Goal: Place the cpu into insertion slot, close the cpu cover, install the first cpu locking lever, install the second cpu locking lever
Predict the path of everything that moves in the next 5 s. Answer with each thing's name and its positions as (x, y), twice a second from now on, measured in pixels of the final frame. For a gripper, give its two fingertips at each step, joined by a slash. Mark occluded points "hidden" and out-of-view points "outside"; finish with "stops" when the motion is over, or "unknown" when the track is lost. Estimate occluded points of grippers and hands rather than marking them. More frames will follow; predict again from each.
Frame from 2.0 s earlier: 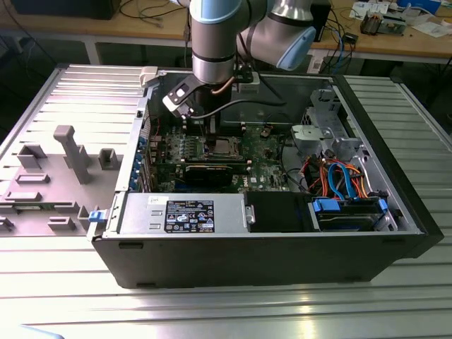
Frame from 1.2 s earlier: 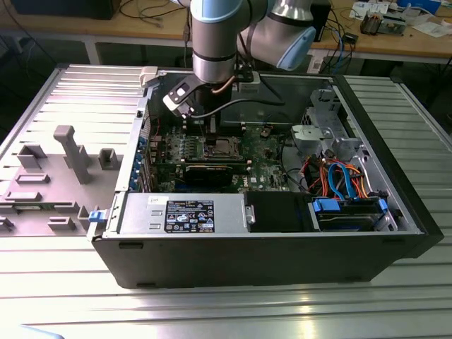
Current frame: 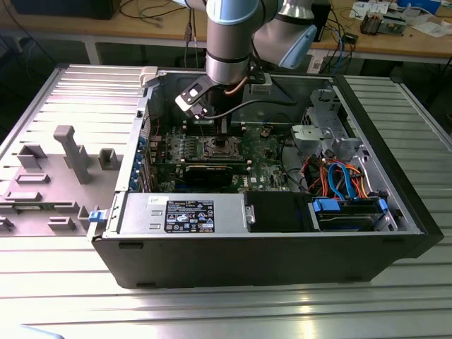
gripper: (220, 145)/(220, 144) (220, 144)/(220, 144) (220, 141)/(220, 140) (220, 140)/(220, 140) (220, 140)/(220, 140) (220, 140)/(220, 140) (220, 140)/(220, 140) (220, 140)/(220, 140) (220, 140)/(220, 140) (221, 138)/(221, 138) (221, 135)/(221, 135)

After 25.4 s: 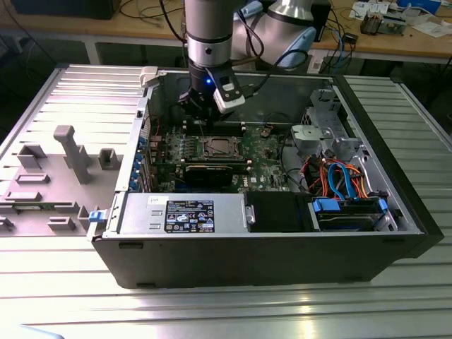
gripper: (210, 132)/(209, 132) (203, 132)/(203, 132) (196, 131)/(195, 131) (194, 130)/(194, 130) (194, 129)/(193, 129) (193, 128)/(192, 128) (192, 126)/(192, 126) (192, 123)/(192, 123) (193, 121)/(192, 121) stops

